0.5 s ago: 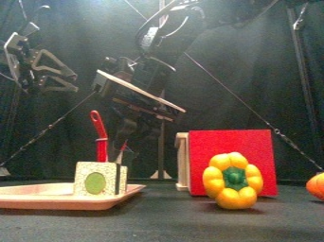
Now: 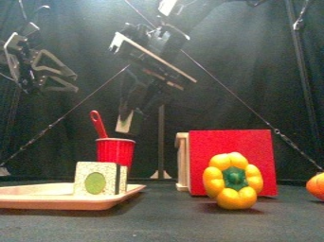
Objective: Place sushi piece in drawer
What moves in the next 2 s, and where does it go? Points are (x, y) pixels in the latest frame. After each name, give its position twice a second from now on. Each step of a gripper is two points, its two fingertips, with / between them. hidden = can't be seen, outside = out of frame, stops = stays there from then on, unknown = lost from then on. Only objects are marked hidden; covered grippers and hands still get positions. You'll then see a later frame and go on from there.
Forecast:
sushi piece with green center: (129, 122) (190, 104) (213, 117) hidden hidden
right gripper: (123, 119)/(135, 121) (185, 101)/(196, 105) (208, 113)/(219, 117) (207, 115)/(223, 120) (207, 117)/(227, 123)

